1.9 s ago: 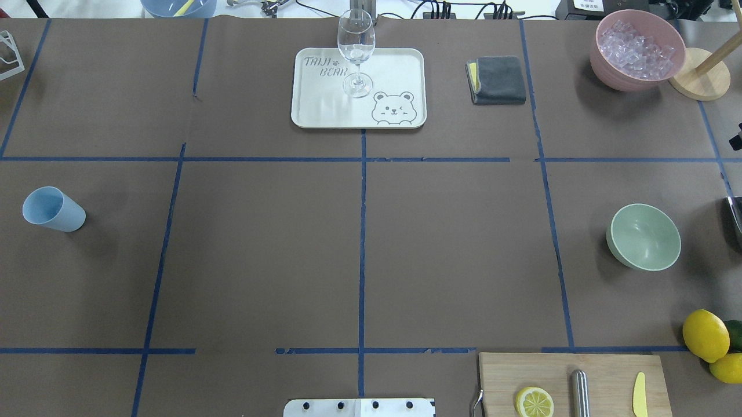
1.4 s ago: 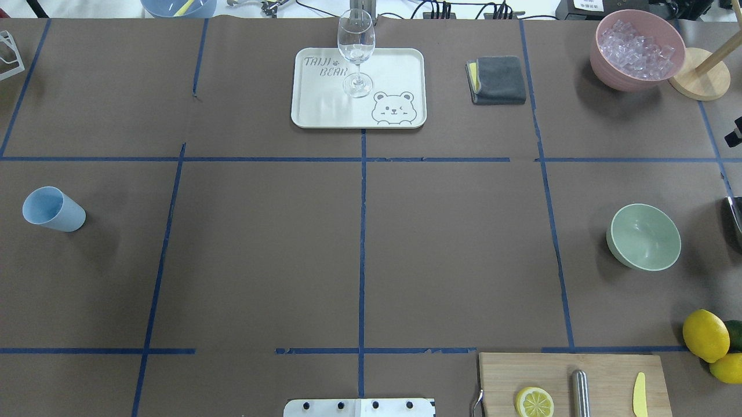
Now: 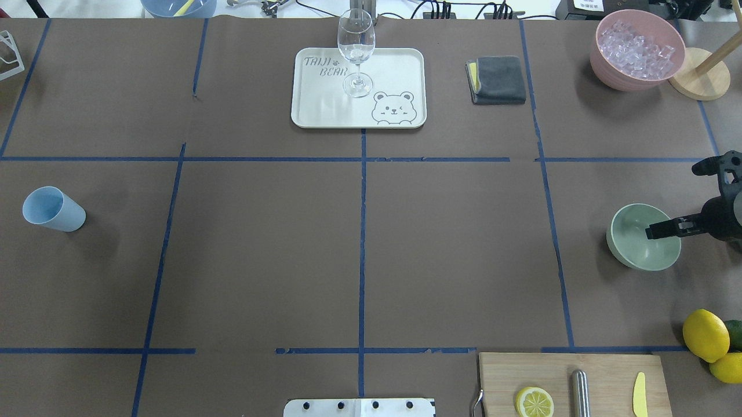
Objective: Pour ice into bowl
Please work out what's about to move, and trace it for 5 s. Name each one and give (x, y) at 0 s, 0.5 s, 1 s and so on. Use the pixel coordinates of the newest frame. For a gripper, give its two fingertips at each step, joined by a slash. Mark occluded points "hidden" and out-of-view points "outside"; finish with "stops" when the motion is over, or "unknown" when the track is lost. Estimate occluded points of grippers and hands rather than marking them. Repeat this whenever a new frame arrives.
green bowl: (643, 237) (641, 238) (604, 223) (507, 183) (374, 185) (307, 198) (308, 216) stops
robot's left gripper: outside outside outside outside outside outside outside outside outside outside outside/(25, 211)
robot's right gripper: (650, 235)/(690, 229) (660, 240)/(678, 238) (638, 227)/(640, 227) (528, 189)/(530, 190) (386, 194)/(388, 195) (335, 221)/(337, 222) (331, 232)/(340, 236) (343, 175)/(378, 198) (388, 143)/(427, 171) (398, 139)/(437, 167) (401, 134)/(440, 162)

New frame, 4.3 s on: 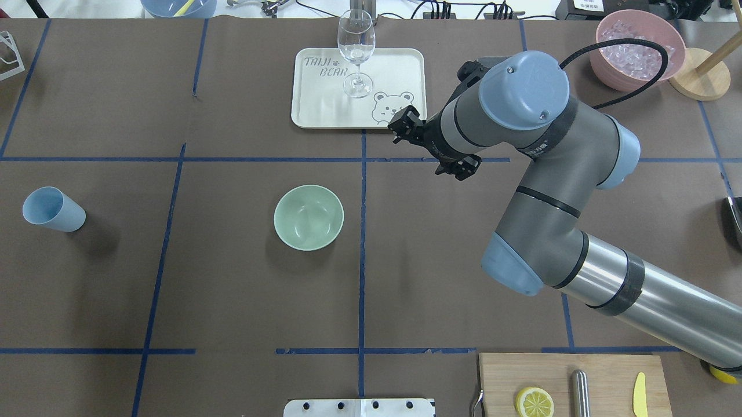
light blue cup: (53, 210) (53, 210) (53, 210) (53, 210) (53, 210) (53, 210) (53, 209) (53, 208) (53, 208) (56, 203) (86, 178)
robot's left gripper: outside outside/(6, 200) outside/(38, 223) (22, 236)/(66, 232) (31, 237)/(75, 235) (33, 236)/(77, 235) (33, 224)/(77, 222) (37, 219)/(81, 216) (44, 209)/(88, 206) (44, 206)/(85, 203) (82, 174)/(114, 176)

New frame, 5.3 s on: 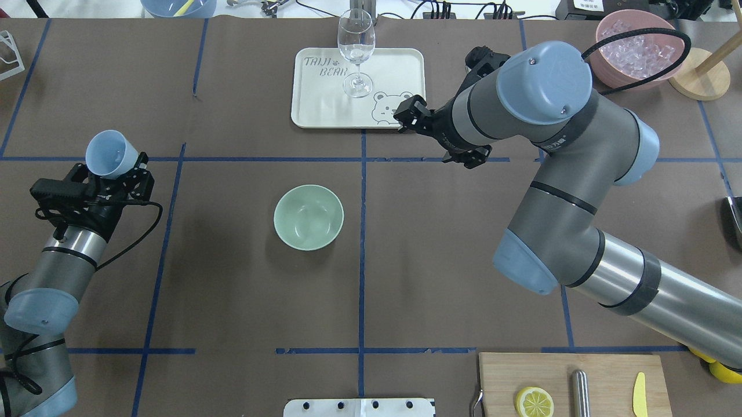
light blue cup: (112, 156) (141, 141) (195, 156) (246, 174) (263, 185) (268, 196) (275, 204) (279, 205) (276, 199) (252, 192) (200, 192)
small portion of ice cubes: hidden hidden (233, 174) (246, 178) (261, 183) hidden hidden (310, 227) stops
robot's left gripper: (109, 152)/(143, 156) (149, 132)/(185, 141) (194, 151)/(229, 165) (235, 159)/(263, 178) (245, 162)/(262, 185) (257, 171)/(260, 194) (279, 183)/(271, 204) (283, 184)/(270, 204) (282, 177)/(270, 198) (253, 169)/(263, 193) (190, 176)/(224, 193)
robot's right gripper: (404, 130)/(444, 157) (443, 134)/(484, 157) (471, 133)/(513, 153) (482, 129)/(525, 145) (501, 125)/(545, 136) stops

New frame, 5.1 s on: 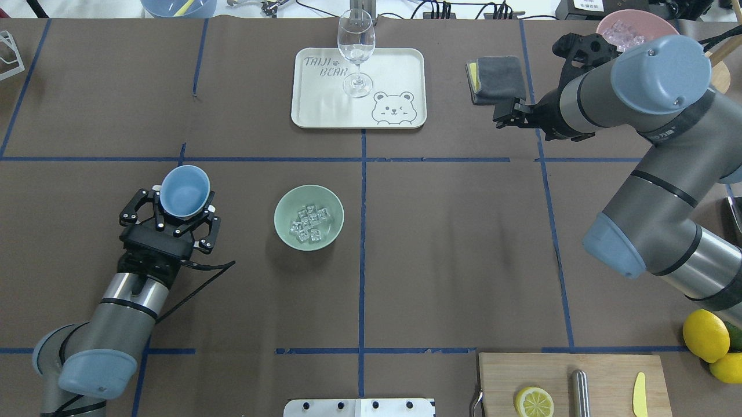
light blue cup: (185, 192) (125, 197) (83, 211) (59, 218) (54, 219) (52, 221) stops
robot's left gripper: (172, 178)/(208, 192) (115, 187)/(152, 194) (72, 206)/(107, 209) (54, 214)/(88, 215) (50, 214)/(83, 213) (49, 217)/(81, 215) (37, 221)/(81, 218) (45, 229)/(88, 227) (37, 243)/(82, 245) (43, 284)/(86, 293) outside/(41, 311)

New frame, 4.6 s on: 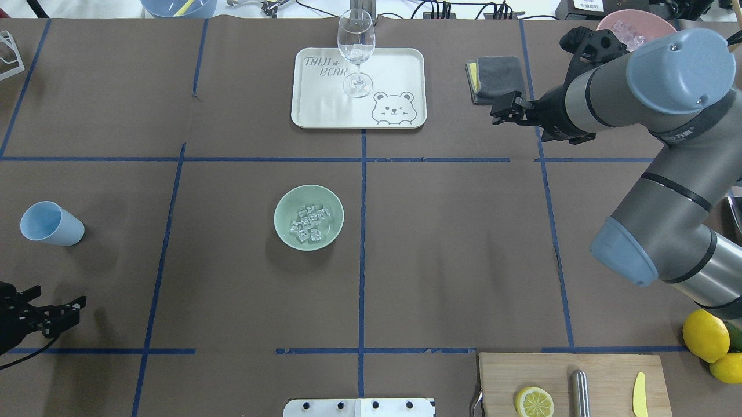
green bowl: (308, 218) (308, 218) (308, 218) (308, 218) (308, 218) (308, 218) (308, 218) (315, 207) (336, 192) (466, 186) (617, 191)
small portion of ice cubes: (310, 224) (310, 224) (310, 224) (310, 224) (310, 224) (310, 224) (310, 224) (315, 214) (333, 200) (459, 193) (605, 197)
robot's left gripper: (41, 289)/(83, 299) outside/(30, 307) outside outside outside outside outside outside outside outside outside
robot's right gripper: (496, 120)/(541, 135) (510, 125)/(554, 140) (538, 117)/(583, 131) (470, 162)/(515, 176) (370, 210)/(413, 224) (331, 213)/(373, 228) (323, 214)/(361, 226) (340, 222)/(344, 223) (389, 197)/(391, 197) (520, 183)/(522, 184) (645, 200)/(647, 201)

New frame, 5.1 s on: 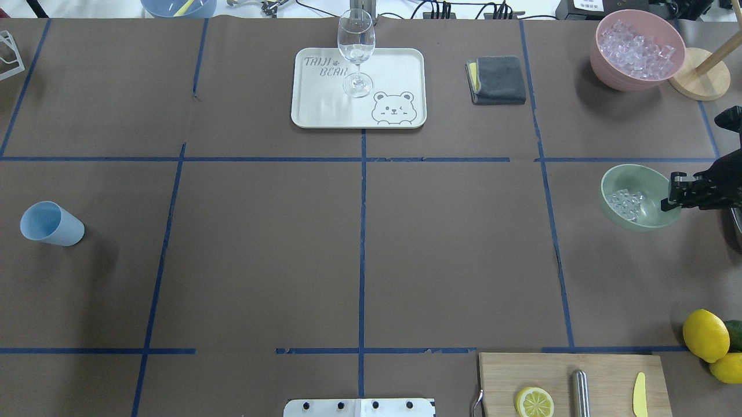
green bowl: (639, 197) (636, 208) (620, 216) (615, 222) stops
small portion of ice cubes: (626, 204) (622, 215) (607, 221) (601, 226) stops
robot's right gripper: (661, 206)/(663, 207) (657, 218)/(659, 218) (642, 222)/(644, 222) (635, 229)/(638, 229) (632, 228)/(657, 233) (684, 207)/(723, 215) outside outside outside outside outside

